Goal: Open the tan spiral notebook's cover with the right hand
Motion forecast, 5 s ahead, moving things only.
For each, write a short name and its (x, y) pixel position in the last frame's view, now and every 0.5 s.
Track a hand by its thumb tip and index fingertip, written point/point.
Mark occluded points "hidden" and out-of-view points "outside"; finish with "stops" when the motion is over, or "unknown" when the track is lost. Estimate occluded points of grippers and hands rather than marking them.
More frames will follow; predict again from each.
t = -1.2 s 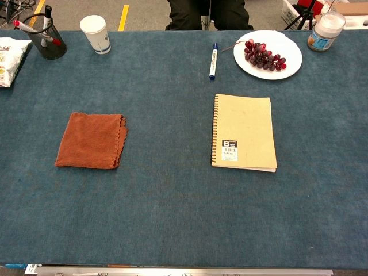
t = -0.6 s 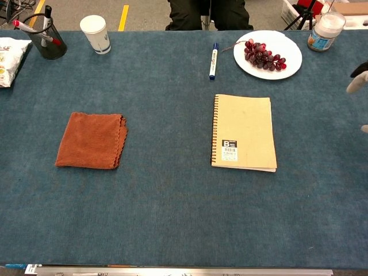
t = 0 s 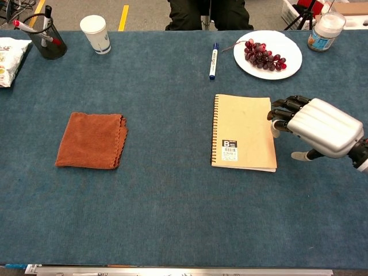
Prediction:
tan spiral notebook: (244, 132) (244, 132) (241, 131) (234, 126) (226, 120) (230, 120) (253, 127) (287, 135) (279, 140) (270, 145) (264, 148)
right robot hand: (293, 155)/(276, 136) (278, 160)/(260, 141) (273, 159)/(254, 141) (264, 151)/(248, 139) (252, 138)/(244, 133) (256, 132)/(250, 130) (282, 128)/(276, 129) (301, 128)/(297, 132) (249, 149)/(246, 153) (226, 165)/(207, 155) (223, 168)/(177, 135)

